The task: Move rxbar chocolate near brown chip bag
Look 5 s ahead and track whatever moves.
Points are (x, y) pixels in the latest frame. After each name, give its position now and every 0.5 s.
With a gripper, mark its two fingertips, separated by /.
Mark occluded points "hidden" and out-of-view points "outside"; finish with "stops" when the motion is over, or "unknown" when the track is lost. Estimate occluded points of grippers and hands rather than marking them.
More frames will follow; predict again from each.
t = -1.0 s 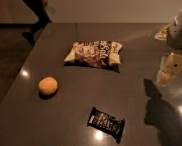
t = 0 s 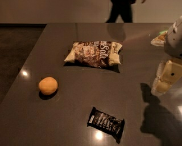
black chocolate rxbar: (106, 123) (106, 123) (106, 123) (106, 123) (105, 122) (105, 121) (104, 119) (105, 111) (110, 102) (116, 91) (120, 79)
robot gripper: (151, 43)/(154, 94) (136, 59)/(140, 114) (125, 72)/(127, 128) (117, 81)/(119, 135) (114, 87)/(115, 135) (110, 93)/(111, 134) (107, 102)/(109, 131) (110, 101)/(110, 118) (115, 93)/(115, 107) (121, 82)/(121, 87) (124, 72)/(124, 74)

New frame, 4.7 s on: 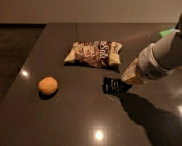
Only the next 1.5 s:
black chocolate rxbar: (118, 85) (121, 76) (123, 71) (124, 70)
robot gripper: (122, 78)/(123, 81) (125, 69)/(125, 71) (126, 65)/(127, 67) (127, 63)/(128, 66)

